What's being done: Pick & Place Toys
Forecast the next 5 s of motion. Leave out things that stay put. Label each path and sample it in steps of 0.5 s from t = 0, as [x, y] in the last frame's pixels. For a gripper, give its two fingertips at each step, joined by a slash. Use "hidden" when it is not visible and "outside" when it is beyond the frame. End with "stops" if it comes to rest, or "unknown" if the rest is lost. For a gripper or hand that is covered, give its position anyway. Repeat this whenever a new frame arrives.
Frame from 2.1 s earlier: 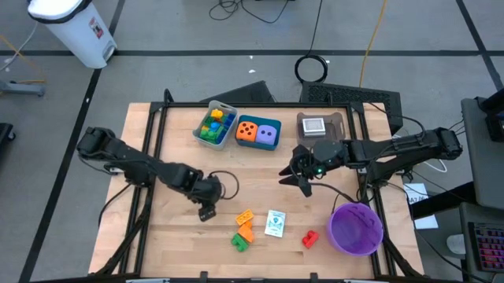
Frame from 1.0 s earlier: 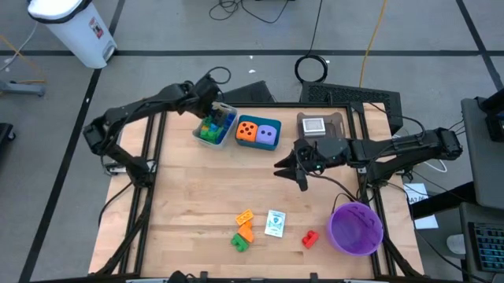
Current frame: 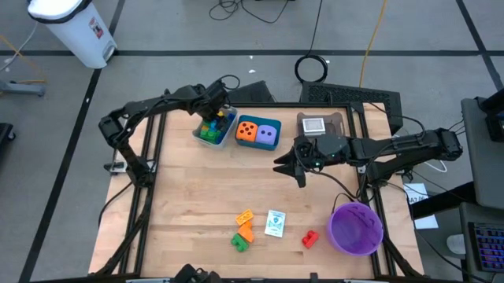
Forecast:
robot's left gripper: [212, 117]/[222, 125] [211, 117]/[223, 125] [214, 120]/[225, 129] [232, 140]/[238, 154] [239, 184]/[244, 204] [244, 205]/[254, 221] [245, 202]/[254, 218] [244, 201]/[253, 217] [244, 204]/[253, 220] [240, 203]/[250, 219] [239, 206]/[246, 215]
robot's right gripper: [273, 169]/[274, 163] [273, 169]/[274, 163] [273, 169]/[274, 163] [272, 164]/[274, 159] [273, 174]/[274, 168] [282, 203]/[280, 195] [287, 210]/[287, 201] stops

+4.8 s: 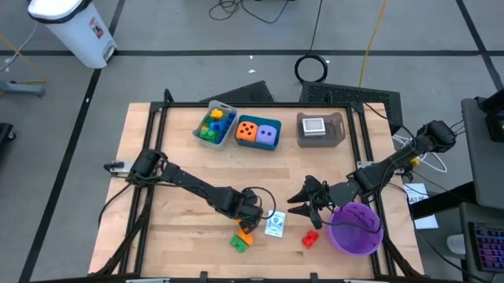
yellow-orange toy brick: [243, 218] [243, 207] [227, 166] [211, 126] [215, 129] [215, 135] [216, 136] stops
robot's left gripper: [238, 205]/[246, 217] [244, 199]/[248, 203] [229, 148]/[235, 152] [213, 118]/[220, 120] [215, 121]/[221, 123] [213, 127]/[219, 130] [213, 131]/[220, 135] [214, 122]/[225, 128] [232, 124]/[239, 131] [253, 167]/[255, 180] [256, 180]/[258, 193]
robot's right gripper: [288, 211]/[288, 203] [288, 211]/[288, 203] [288, 211]/[288, 203] [286, 208]/[286, 200] [283, 199]/[284, 192] [282, 197]/[283, 190] [282, 196]/[283, 189] [282, 195]/[283, 189] [280, 195]/[281, 189] [284, 211]/[281, 205] [292, 241]/[288, 230]

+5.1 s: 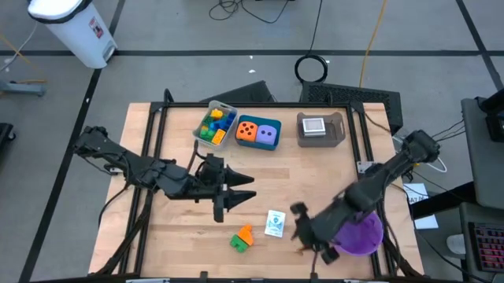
red toy block: hidden [310, 239] hidden hidden hidden hidden [285, 195] [280, 164] [274, 163] [273, 161] [268, 156]
robot's left gripper: [255, 179]/[257, 192] [255, 177]/[257, 190] [254, 177]/[257, 189] [256, 181]/[260, 193] [256, 184]/[260, 196] [255, 184]/[259, 197] [261, 171]/[265, 180] [271, 158]/[273, 169] [285, 164]/[288, 176] [286, 164]/[287, 172] [285, 161]/[286, 169]
robot's right gripper: [297, 250]/[291, 239] [312, 268]/[305, 260] [315, 255]/[304, 243] [317, 249]/[305, 236] [310, 240]/[302, 231] [304, 237]/[298, 230] [277, 202]/[274, 191] [277, 162]/[274, 152] [270, 168]/[267, 158] [270, 168]/[268, 158] [275, 163]/[270, 149]

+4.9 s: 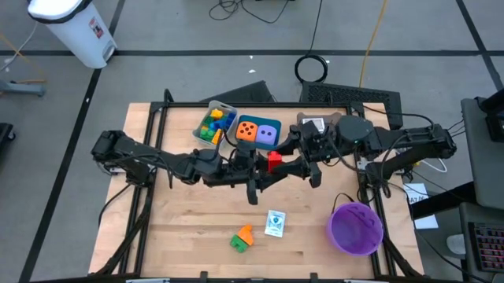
red toy block: [274, 162] [244, 131] [217, 112] [211, 104] [220, 108] [225, 112] stops
robot's left gripper: [286, 164]/[287, 172] [263, 134]/[266, 142] [211, 112]/[218, 116] [200, 110]/[208, 114] [210, 112]/[216, 117] [213, 114]/[219, 119] [215, 110]/[220, 115] [212, 131]/[213, 137] [215, 186]/[214, 193] [234, 236]/[232, 243] [240, 241]/[236, 249]
robot's right gripper: [272, 168]/[268, 155] [293, 139]/[287, 126] [284, 148]/[281, 136] [262, 156]/[262, 144] [251, 154]/[253, 143] [251, 148]/[254, 138] [251, 148]/[254, 138] [252, 161]/[254, 151] [258, 200]/[256, 189] [273, 230]/[268, 216] [263, 264]/[260, 248]

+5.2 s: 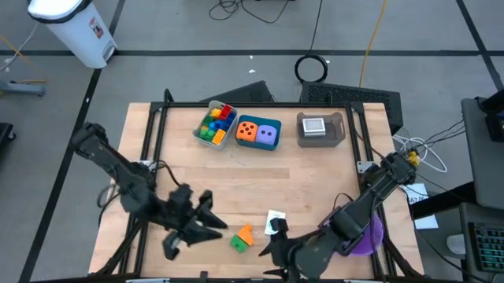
white and blue card box: [275, 223] hidden hidden hidden hidden [284, 180] stops
robot's left gripper: [228, 230]/[223, 238] [188, 201]/[181, 210] [168, 205]/[160, 213] [172, 197]/[166, 205] [183, 184]/[180, 192] [194, 176]/[194, 184] [170, 137]/[169, 145] [157, 123]/[156, 131] [156, 123]/[156, 131] [157, 124]/[157, 132] [160, 127]/[160, 135]
robot's right gripper: [264, 271]/[260, 255] [260, 253]/[259, 240] [271, 239]/[274, 229] [279, 229]/[282, 219] [288, 193]/[288, 183] [283, 174]/[290, 165] [257, 163]/[264, 159] [248, 152]/[255, 151] [225, 129]/[232, 126] [248, 151]/[258, 150] [258, 166]/[267, 165]

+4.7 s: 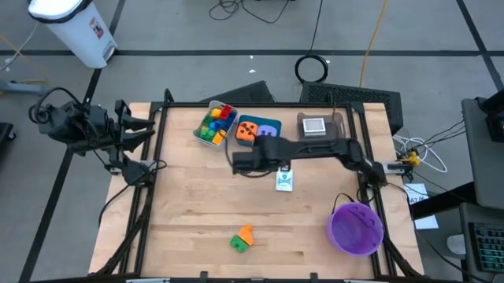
robot's right gripper: [259, 160]/[269, 160] [262, 162]/[272, 160] [262, 167]/[277, 163] [275, 180]/[295, 177] [279, 180]/[298, 177] [280, 181]/[299, 178] [278, 180]/[297, 181] [282, 173]/[297, 177] [280, 174]/[293, 176] [279, 172]/[292, 173] [275, 171]/[291, 173]

